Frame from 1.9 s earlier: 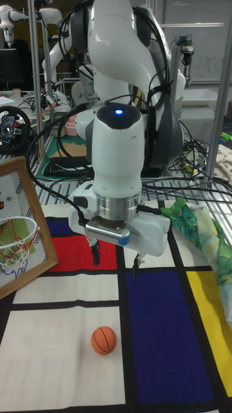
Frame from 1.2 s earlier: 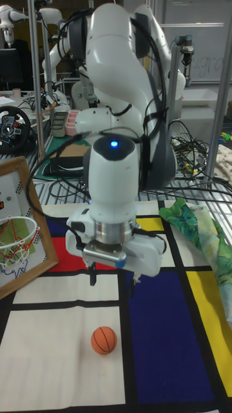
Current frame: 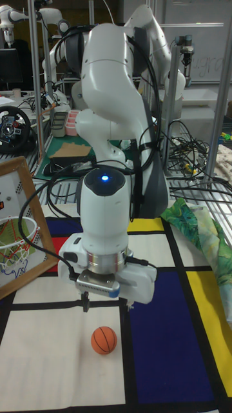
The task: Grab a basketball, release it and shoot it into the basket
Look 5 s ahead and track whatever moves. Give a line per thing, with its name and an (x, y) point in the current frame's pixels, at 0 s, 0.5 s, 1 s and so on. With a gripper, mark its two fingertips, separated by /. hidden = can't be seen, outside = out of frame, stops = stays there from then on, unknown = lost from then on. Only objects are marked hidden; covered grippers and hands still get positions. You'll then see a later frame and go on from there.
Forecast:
robot gripper with black fingers: (86, 311)/(124, 322) (85, 316)/(122, 327) (84, 321)/(121, 333) (84, 325)/(119, 336) (87, 327)/(116, 336) (90, 329)/(113, 336) (94, 331)/(110, 336) (97, 333)/(107, 337) (100, 335)/(103, 337) (100, 335)/(103, 337) (96, 333)/(107, 338)

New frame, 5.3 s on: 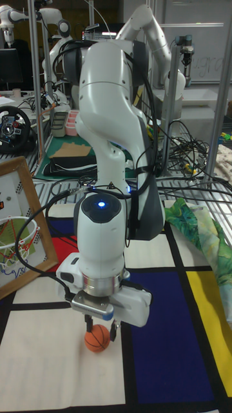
small orange basketball: (97, 339) (99, 339) (100, 339) (99, 340) (98, 340) (98, 341) (98, 341) (98, 341) (98, 341) (95, 331) (92, 315)
robot gripper with black fingers: (90, 331)/(112, 340) (85, 329)/(117, 342) (83, 328)/(120, 342) (84, 327)/(120, 341) (84, 330)/(120, 344) (84, 332)/(117, 345) (85, 334)/(115, 345) (85, 336)/(112, 346) (86, 338)/(109, 347) (83, 330)/(106, 337) (79, 313)/(102, 321)

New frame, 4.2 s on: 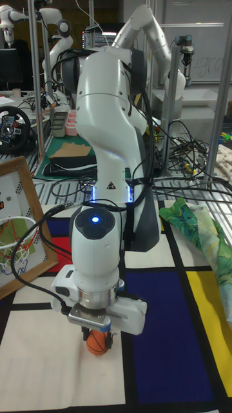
small orange basketball: (98, 341) (94, 325) (90, 309) (86, 292) (76, 273) (75, 270) (74, 267) (73, 265) (68, 258) (51, 238) (37, 223)
robot gripper with black fingers: (86, 339)/(108, 347) (82, 323)/(105, 331) (77, 307)/(101, 314) (72, 290)/(96, 297) (63, 272)/(87, 279) (63, 269)/(85, 276) (62, 265)/(84, 274) (61, 261)/(83, 271) (56, 254)/(78, 264) (39, 235)/(61, 244) (25, 220)/(47, 229)

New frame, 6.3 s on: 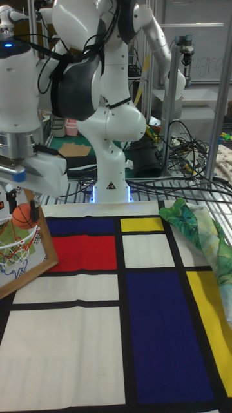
small orange basketball: (25, 216) (19, 214) (13, 213) (8, 215) (4, 216) hidden hidden hidden hidden hidden hidden
robot gripper with black fingers: (13, 213)/(35, 221) (7, 211)/(29, 219) (2, 210)/(23, 218) (1, 211)/(17, 219) (0, 211)/(14, 219) (0, 209)/(17, 219) (0, 206)/(20, 218) (2, 205)/(22, 218) (6, 206)/(23, 216) (11, 206)/(25, 215) (16, 207)/(26, 213)

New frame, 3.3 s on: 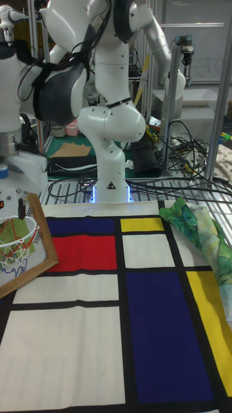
robot gripper with black fingers: (0, 205)/(21, 218) (5, 206)/(23, 217) (9, 206)/(24, 215) (14, 207)/(26, 214) (18, 207)/(27, 212) (23, 208)/(29, 211) (28, 208)/(32, 210) (37, 208)/(41, 209) (47, 207)/(51, 208) (57, 207)/(61, 208) (67, 208)/(71, 208)

